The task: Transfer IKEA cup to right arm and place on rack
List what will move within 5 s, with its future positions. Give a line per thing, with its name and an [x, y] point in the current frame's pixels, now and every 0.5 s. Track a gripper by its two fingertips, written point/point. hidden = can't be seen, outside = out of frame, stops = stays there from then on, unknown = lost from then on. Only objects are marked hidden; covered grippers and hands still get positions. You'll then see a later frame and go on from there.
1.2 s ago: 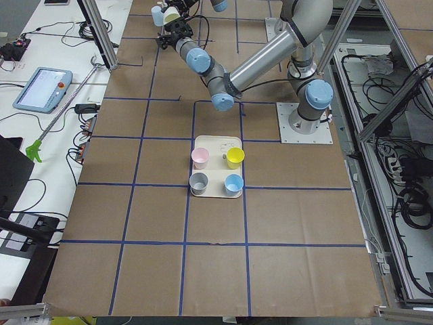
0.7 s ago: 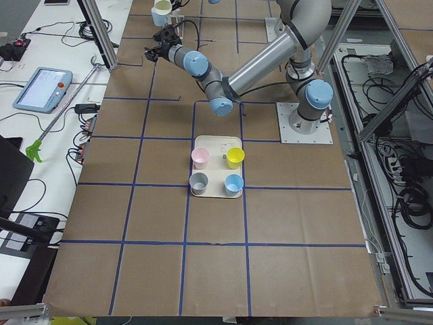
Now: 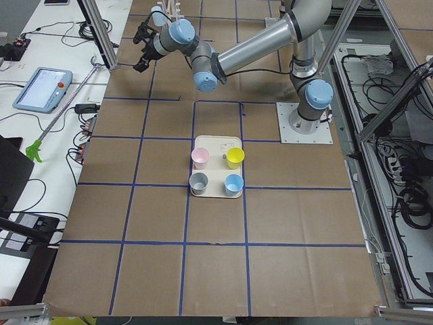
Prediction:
robot's left gripper: [135, 68]/[143, 52] [159, 71]/[162, 56] [188, 63]/[189, 49] [197, 58]/[198, 44] [196, 58]/[197, 45] stops

